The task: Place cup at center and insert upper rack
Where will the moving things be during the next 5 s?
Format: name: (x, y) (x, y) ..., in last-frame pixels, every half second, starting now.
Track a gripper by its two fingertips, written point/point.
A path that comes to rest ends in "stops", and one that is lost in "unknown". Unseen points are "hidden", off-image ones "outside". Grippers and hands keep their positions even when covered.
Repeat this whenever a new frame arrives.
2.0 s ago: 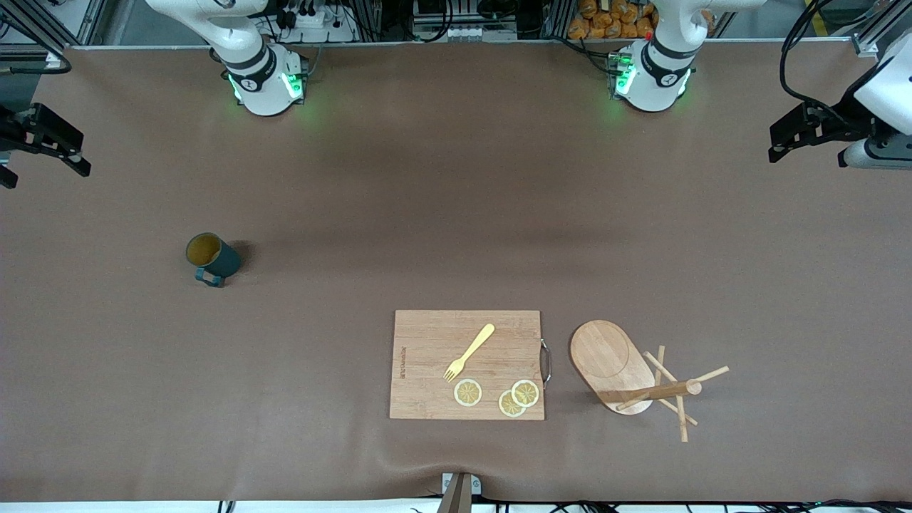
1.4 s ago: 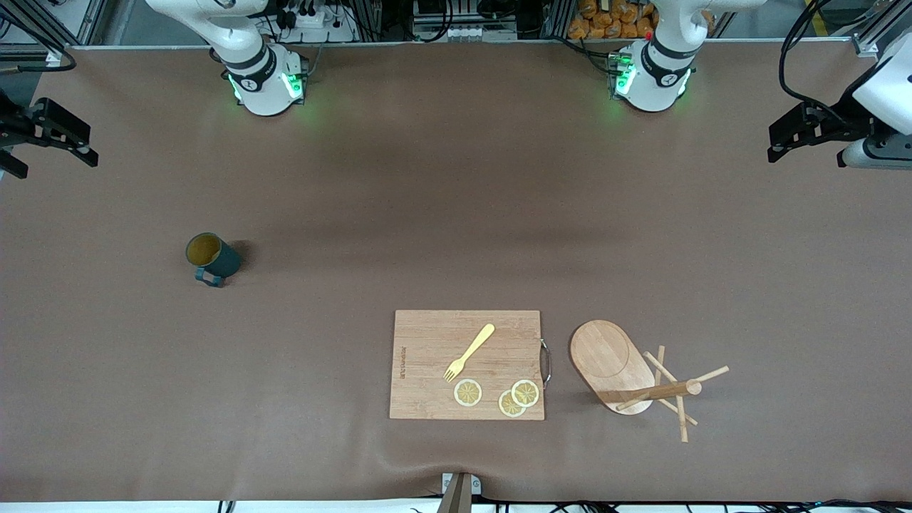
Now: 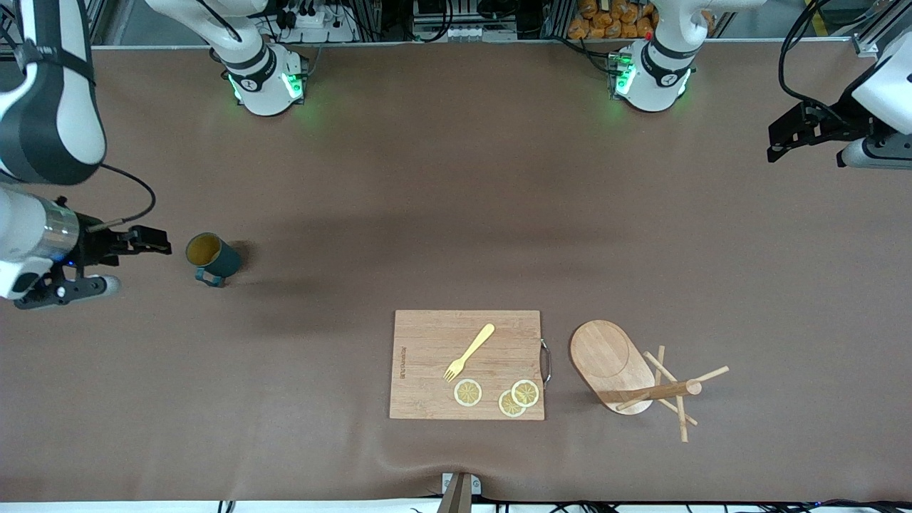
dark teal cup: (214, 258) (214, 258) (214, 258) (214, 258) (215, 259) (219, 257) (231, 248) (304, 226) (381, 203) (433, 196) (457, 201)
robot's right gripper: (119, 259)/(167, 249) (167, 272)/(209, 265) (185, 264)/(218, 261) (201, 253)/(230, 252) (221, 252)/(232, 252) (224, 251)/(225, 251) (240, 241)/(242, 242) (317, 222)/(318, 223) (391, 197)/(393, 199) (457, 205)/(458, 206) (486, 215)/(486, 217)

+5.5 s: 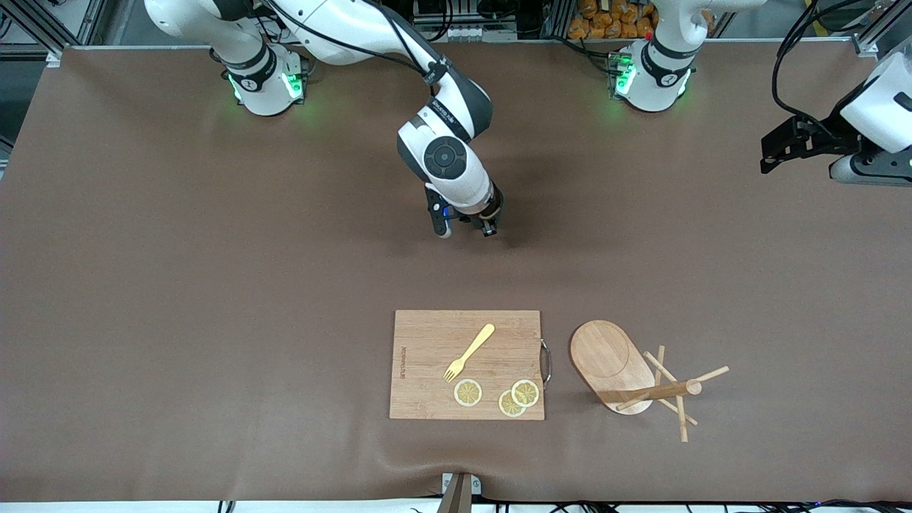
robot's left gripper: (765, 169)/(828, 173) (759, 170)/(821, 174) (729, 178)/(789, 180) (682, 186)/(739, 184) (584, 192)/(638, 187) (480, 202)/(527, 193) (434, 192)/(474, 179) (422, 188)/(456, 171) (423, 195)/(455, 179) (425, 207)/(457, 192) (429, 216)/(461, 203)
robot's right gripper: (490, 217)/(490, 219) (487, 214)/(490, 225) (477, 197)/(486, 233) (448, 199)/(461, 240) (353, 200)/(383, 235) (262, 225)/(303, 250) (145, 247)/(195, 256) (107, 255)/(159, 253) (108, 260)/(160, 257) (68, 233)/(125, 231) (59, 204)/(115, 207)

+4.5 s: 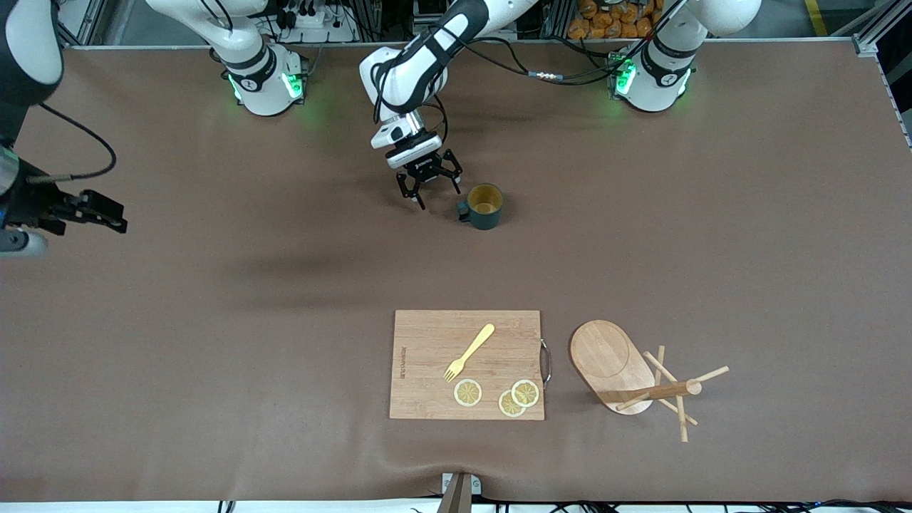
dark teal cup: (482, 207) (482, 207) (485, 208) (489, 209) (478, 217) (481, 225) (494, 233) (560, 279) (603, 307) (616, 310) (607, 316)
robot's left gripper: (425, 207)/(458, 193) (429, 217)/(461, 204) (434, 231)/(466, 217) (439, 235)/(471, 222) (450, 236)/(461, 231) (450, 234)/(452, 234) (461, 250)/(463, 249) (519, 308)/(521, 306) (567, 325)/(568, 323) (599, 342)/(600, 340) (590, 346)/(591, 343)
robot's right gripper: (65, 229)/(122, 227) (61, 203)/(117, 207) (67, 198)/(123, 204) (52, 200)/(108, 207) (48, 200)/(104, 208) stops

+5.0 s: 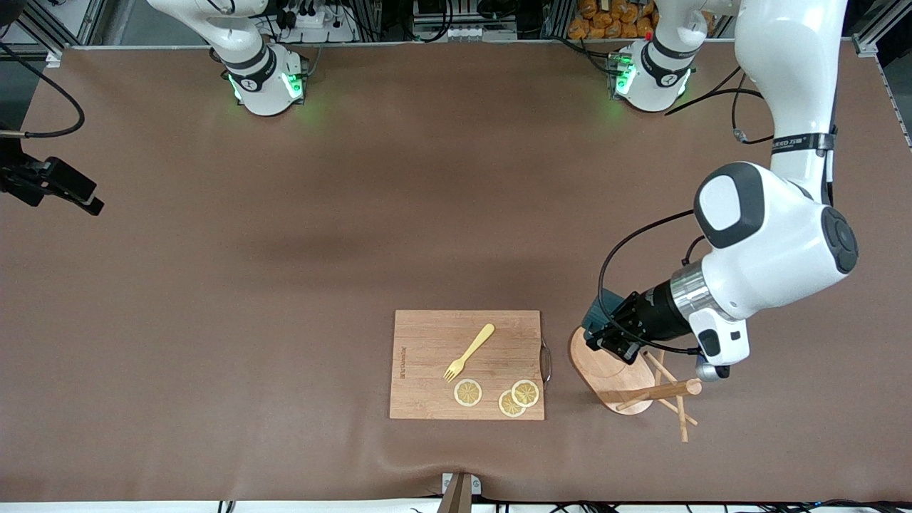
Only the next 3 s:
dark teal cup: (607, 316) (620, 333) (633, 349) (643, 363) (644, 368) (648, 363) (648, 362)
robot's left gripper: (590, 346)/(591, 343) (615, 366)/(616, 364) (634, 381)/(634, 378) (641, 391)/(641, 373) (670, 387)/(674, 346) (708, 305)/(738, 273) (771, 221)/(819, 206)

